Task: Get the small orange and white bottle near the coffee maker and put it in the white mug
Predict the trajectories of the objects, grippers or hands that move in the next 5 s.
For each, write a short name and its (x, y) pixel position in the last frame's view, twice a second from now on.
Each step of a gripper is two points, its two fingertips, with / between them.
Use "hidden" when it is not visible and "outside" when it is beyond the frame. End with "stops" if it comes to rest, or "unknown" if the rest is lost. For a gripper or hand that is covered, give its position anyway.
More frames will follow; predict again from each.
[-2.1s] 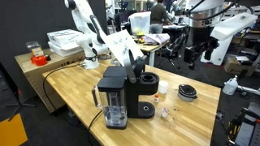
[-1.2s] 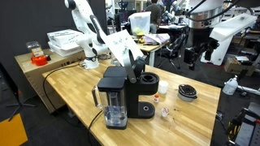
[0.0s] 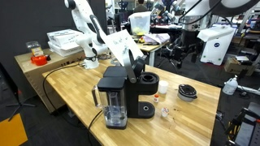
gripper: (192, 62)/(179, 67) (191, 61)/(178, 66) (185, 62)/(171, 65) (180, 66)/(166, 68) (180, 67)/(166, 69) (174, 73)/(161, 75) (167, 77)/(155, 77) (167, 77)/(155, 78) (168, 82)/(155, 82) (166, 85)/(154, 85) (164, 84)/(151, 83)

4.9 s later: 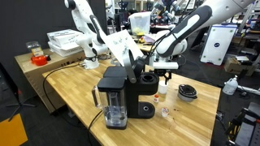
gripper: (165, 84)/(153, 84) (160, 85)/(148, 82) (160, 87)/(148, 84) (162, 87)/(151, 84) (167, 89)/(155, 86) (166, 92)/(154, 89) (165, 96)/(153, 94) (163, 96)/(151, 93) (164, 99)/(152, 96) (166, 96)/(155, 94) (165, 97)/(153, 94)

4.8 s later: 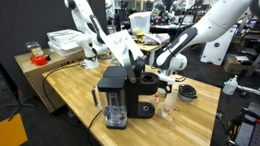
small orange and white bottle: (156, 98) (156, 98) (156, 98) (156, 98) (156, 94) (157, 87) (157, 81) (161, 75) (163, 78) (163, 78) hidden
gripper: (165, 97)/(154, 94) (165, 97)/(153, 93) (163, 100)/(151, 97) (160, 101)/(152, 98) (158, 100)/(153, 99) (157, 97)/(152, 95) (158, 85)/(153, 83) (164, 76)/(159, 75) (166, 80)/(161, 79) (166, 80)/(161, 79) (166, 84)/(162, 83)

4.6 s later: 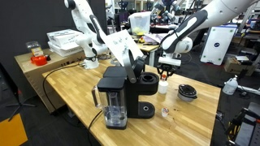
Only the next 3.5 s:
gripper: (166, 80)/(161, 79) (166, 84)/(162, 84) (166, 83)/(159, 82) (168, 81)/(157, 79) (173, 86)/(160, 84) (189, 92)/(174, 90) (206, 95)/(189, 91) unknown

